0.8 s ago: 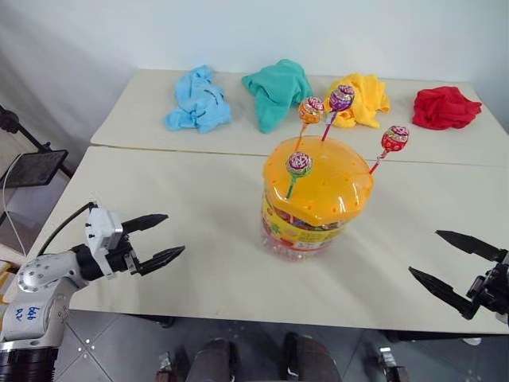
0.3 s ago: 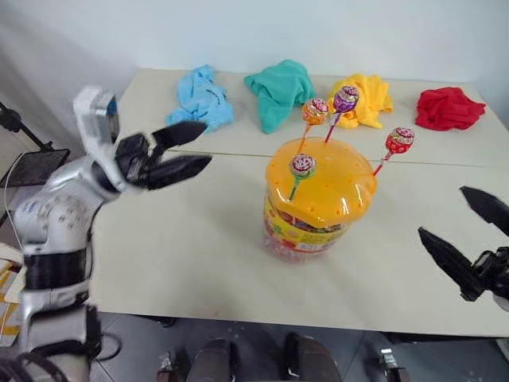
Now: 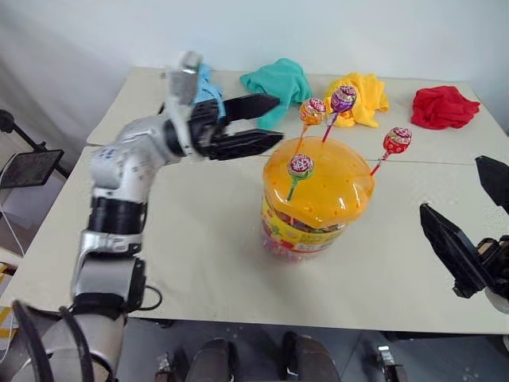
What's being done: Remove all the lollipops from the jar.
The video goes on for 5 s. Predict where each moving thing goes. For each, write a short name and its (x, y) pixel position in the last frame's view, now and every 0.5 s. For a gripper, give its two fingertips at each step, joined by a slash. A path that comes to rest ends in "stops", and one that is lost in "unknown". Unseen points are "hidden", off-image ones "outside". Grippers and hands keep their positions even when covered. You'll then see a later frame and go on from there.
orange lollipop: (310, 115) (308, 114) (246, 41) (159, 184) (142, 224) (144, 223) hidden hidden hidden (138, 228) (137, 227)
green lollipop: (300, 169) (297, 168) (291, 167) (295, 170) (296, 170) (300, 170) (302, 168) (304, 167) (251, 186) (170, 239) (156, 245)
red lollipop: (395, 144) (392, 141) (386, 139) (389, 141) stops
purple lollipop: (341, 103) (338, 101) (331, 101) (334, 102) stops
left gripper: (281, 100)/(284, 135) (297, 120)/(302, 139) (243, 25)/(247, 32) (160, 181)/(162, 184) (135, 225)/(143, 234) (156, 206)/(163, 221) (223, 195)/(228, 206) (290, 184)/(292, 192) (253, 199)/(255, 205) (170, 247)/(172, 252) (139, 225)/(144, 238)
right gripper: (476, 158)/(422, 205) (484, 166)/(427, 207) (467, 164)/(415, 211) (383, 229)/(370, 294) (372, 226)/(361, 286) (397, 205)/(373, 259) (420, 203)/(387, 255) (443, 201)/(400, 251) (410, 216)/(383, 273) (361, 242)/(356, 308) (392, 214)/(377, 266)

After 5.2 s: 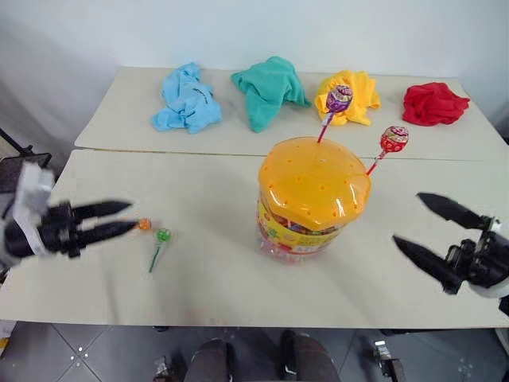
orange lollipop: (138, 227) (130, 231) (131, 230) (132, 229) (129, 232) (129, 232) (130, 231) (128, 233) (132, 231) hidden hidden
green lollipop: (161, 243) (150, 246) (151, 246) (152, 245) (148, 247) (148, 246) (149, 246) (147, 247) (150, 248) (145, 250) (142, 251)
red lollipop: (392, 143) (375, 138) (409, 166) (443, 194) (447, 249) (446, 243) (453, 248) (449, 248) (455, 248) (439, 221) (429, 205)
purple lollipop: (337, 103) (319, 101) (323, 102) (327, 102) (316, 101) (318, 101) (322, 100) (345, 105) (446, 150) (396, 185) (365, 205)
left gripper: (133, 204)/(139, 223) (204, 142)/(205, 173) (211, 157)/(210, 194) (217, 172)/(216, 214) (214, 185)/(214, 229) (191, 158)/(196, 193) (179, 150)/(182, 178) (187, 154)/(190, 185) (195, 170)/(197, 210) (182, 190)/(191, 224) (174, 201)/(187, 233)
right gripper: (416, 194)/(392, 236) (391, 124)/(367, 155) (416, 163)/(401, 182) (441, 201)/(435, 209) (457, 254)/(452, 259) (397, 158)/(380, 183) (302, 111)/(292, 137) (323, 126)/(320, 130) (439, 159)/(434, 166) (416, 164)/(401, 192) (403, 167)/(382, 208)

